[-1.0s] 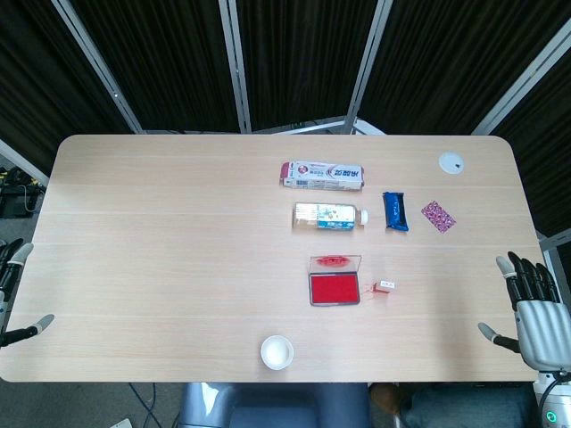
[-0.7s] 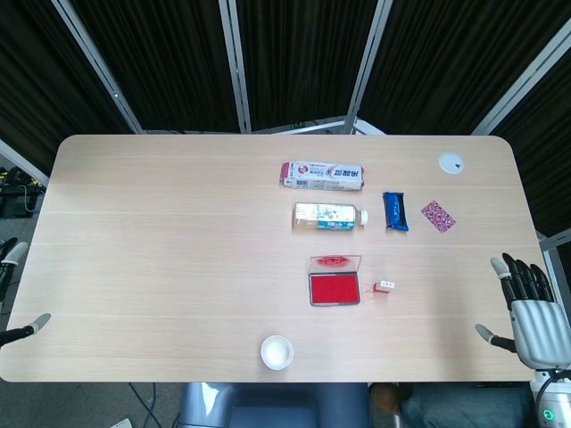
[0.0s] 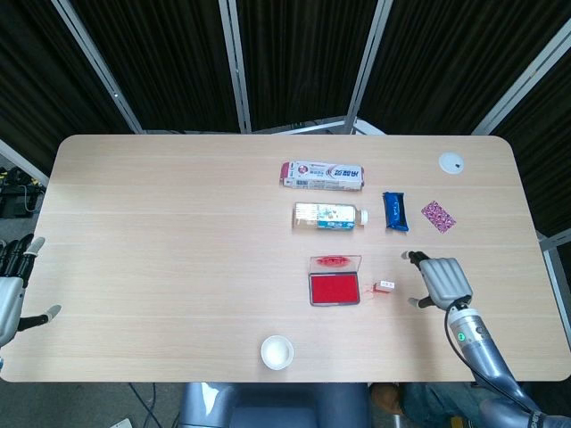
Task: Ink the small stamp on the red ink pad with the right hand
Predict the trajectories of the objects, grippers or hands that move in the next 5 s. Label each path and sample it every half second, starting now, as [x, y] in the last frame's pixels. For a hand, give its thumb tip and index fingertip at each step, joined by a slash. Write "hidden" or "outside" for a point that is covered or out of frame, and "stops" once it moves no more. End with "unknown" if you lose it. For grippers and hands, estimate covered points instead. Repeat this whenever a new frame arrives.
small red and white stamp: [384, 287] [384, 287] [384, 287] [384, 287] [381, 287] [358, 285] [332, 288] [328, 286] [330, 286] [332, 288] [336, 280]
left robot hand: [59, 308]/[43, 239] [62, 305]/[48, 237] [63, 305]/[49, 238] [63, 305]/[49, 238] [64, 306]/[51, 239] [66, 306]/[53, 239] stops
right robot hand: [410, 300]/[403, 256] [392, 297]/[385, 268] [386, 294]/[381, 275] [384, 292]/[381, 280] [382, 292]/[381, 281] [359, 291]/[355, 279] [332, 292]/[327, 281] [328, 291]/[323, 280] [331, 291]/[325, 280] [333, 292]/[329, 281] [337, 285]/[333, 274]

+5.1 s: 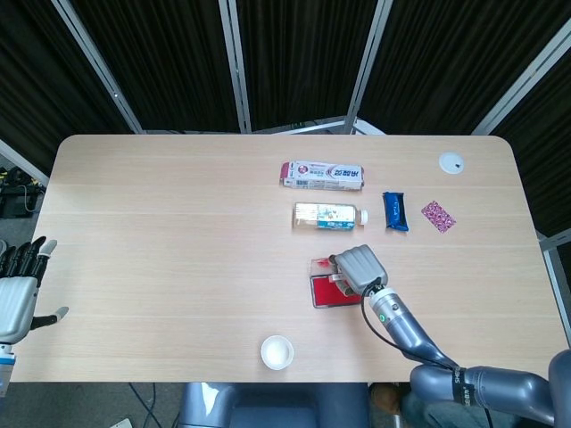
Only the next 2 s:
small red and white stamp: [336, 278] [371, 284] [387, 290] stops
right robot hand: [337, 283]/[335, 272] [372, 289]/[370, 277] [389, 293]/[386, 284] [393, 298]/[385, 283] [400, 295]/[390, 267]

